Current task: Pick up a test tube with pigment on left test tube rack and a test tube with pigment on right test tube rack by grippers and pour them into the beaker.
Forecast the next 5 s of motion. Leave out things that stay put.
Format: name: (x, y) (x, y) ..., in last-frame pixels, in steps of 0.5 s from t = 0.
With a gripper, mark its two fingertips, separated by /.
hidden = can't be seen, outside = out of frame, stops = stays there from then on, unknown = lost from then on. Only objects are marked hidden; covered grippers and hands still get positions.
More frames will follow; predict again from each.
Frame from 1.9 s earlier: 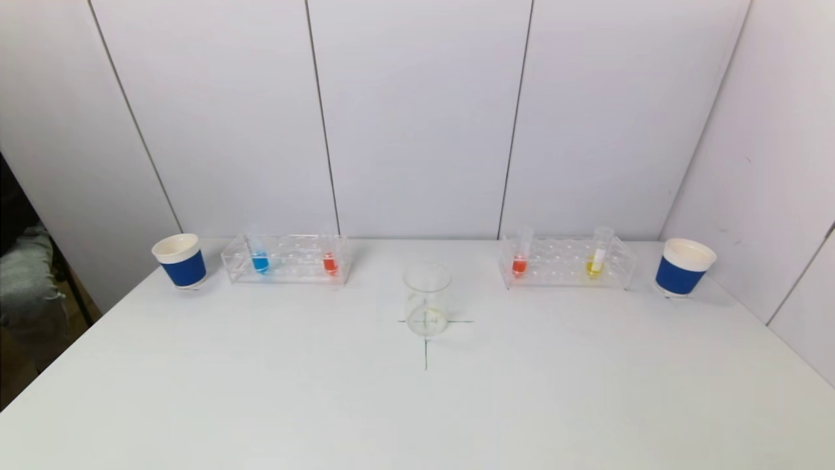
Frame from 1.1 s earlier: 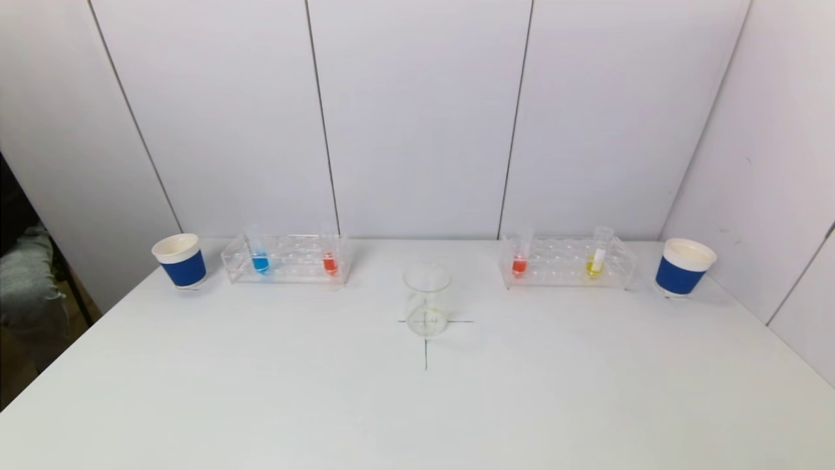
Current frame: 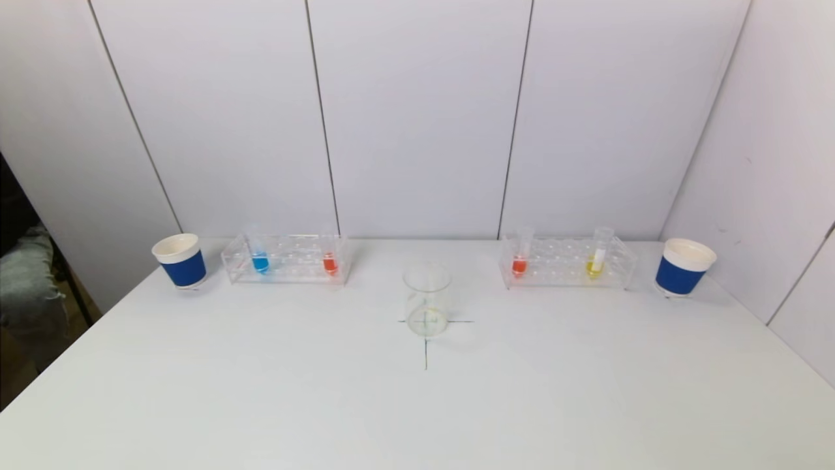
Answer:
robot's right gripper: outside/(827, 394) outside outside (768, 149)/outside (669, 166)/(740, 168) (622, 190)/(681, 191) (605, 210)/(660, 212) (596, 231)/(649, 234) (590, 236)/(641, 238) stops

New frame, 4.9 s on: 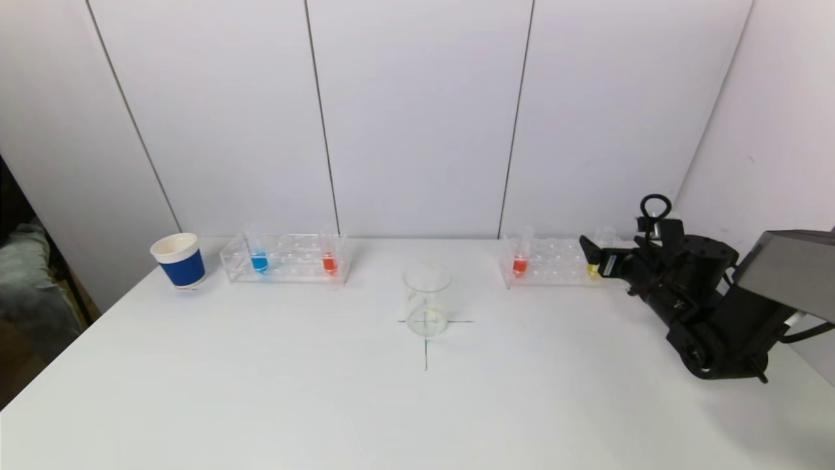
robot's right gripper: (590, 234)/(641, 238) (588, 235)/(639, 238) (587, 234)/(637, 237) (581, 231)/(631, 234) (579, 231)/(629, 234) (581, 230)/(631, 233) (581, 229)/(631, 232) (585, 230)/(626, 233) (599, 231)/(611, 232) (599, 231)/(611, 232) (602, 223)/(614, 224)

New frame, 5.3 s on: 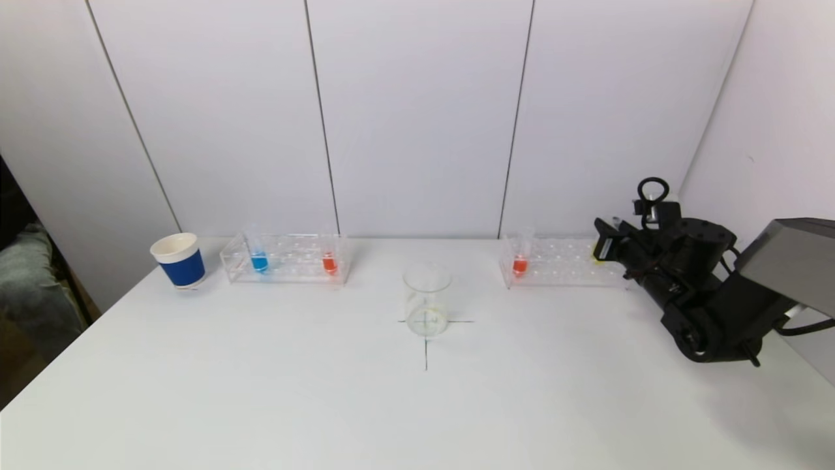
test tube with yellow pigment: (607, 240) (620, 218) (628, 180) (616, 138) (571, 129) (539, 147) (508, 165) (483, 181) (471, 189) (464, 200) (458, 209)
robot's right gripper: (606, 216)/(619, 216) (619, 192)/(633, 193) (630, 146)/(644, 146) (607, 103)/(622, 102) (560, 94)/(574, 91) (517, 112)/(530, 105) (481, 144)/(492, 134) (465, 162)/(473, 151) (451, 179)/(458, 165) (444, 192)/(448, 178) (436, 204)/(440, 191)

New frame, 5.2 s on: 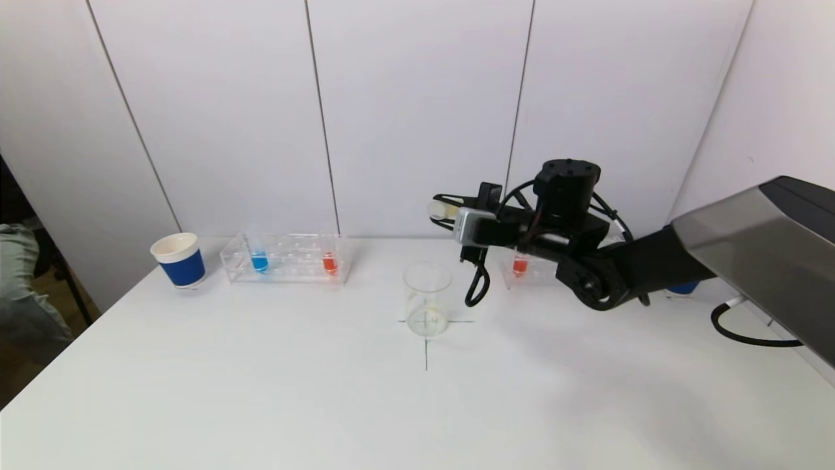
test tube with yellow pigment: (455, 213) (454, 219) (454, 225) (453, 229) (451, 232) (451, 232) (450, 231) (449, 228) stops
robot's right gripper: (435, 209)/(438, 195) (435, 221)/(438, 207) (435, 226)/(437, 212) (435, 234)/(436, 220) (435, 237)/(435, 224) (435, 237)/(435, 225) (436, 236)/(435, 223) (435, 235)/(433, 224) (435, 235)/(432, 224) (435, 233)/(434, 221) (432, 228)/(433, 215)

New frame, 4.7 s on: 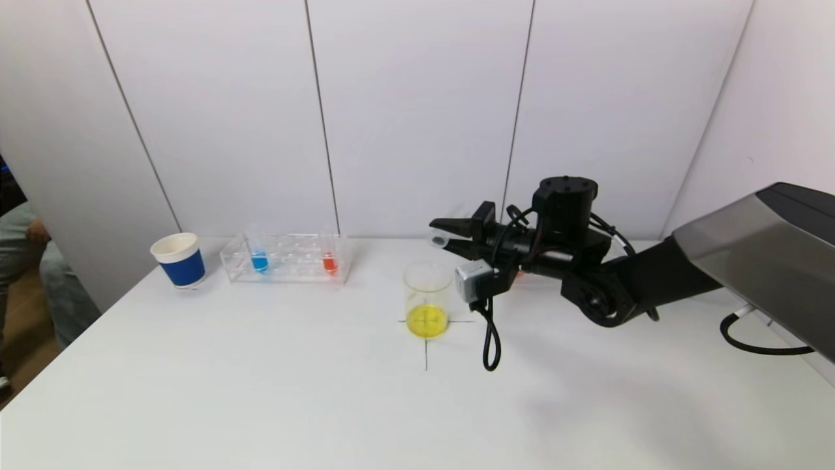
test tube with yellow pigment: (450, 226) (449, 217) (461, 185) (495, 142) (552, 110) (637, 93) (714, 104) (736, 135) (723, 167) (710, 202) (704, 223)
robot's right gripper: (436, 232)/(435, 219) (431, 220)/(433, 205) (447, 169)/(457, 155) (478, 113)/(492, 105) (547, 69)/(563, 66) (644, 59)/(661, 60) (721, 76)/(739, 78) (739, 110)/(756, 112) (723, 142)/(738, 145) (710, 177)/(725, 180) (705, 198)/(720, 201)

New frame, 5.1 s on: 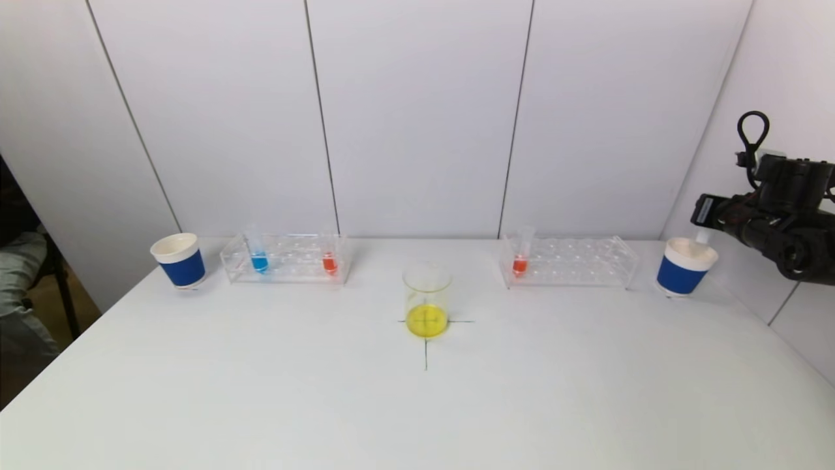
test tube with yellow pigment: (703, 226) (700, 238) (699, 240) (699, 240) (695, 247) (689, 257) stops
robot's right gripper: (705, 199)/(720, 202) (701, 213)/(715, 216) (702, 215)/(716, 218) (701, 215)/(715, 218) (691, 213)/(724, 220) (679, 209)/(738, 222) (665, 195)/(724, 206) (657, 197)/(726, 206) (754, 230)/outside outside outside

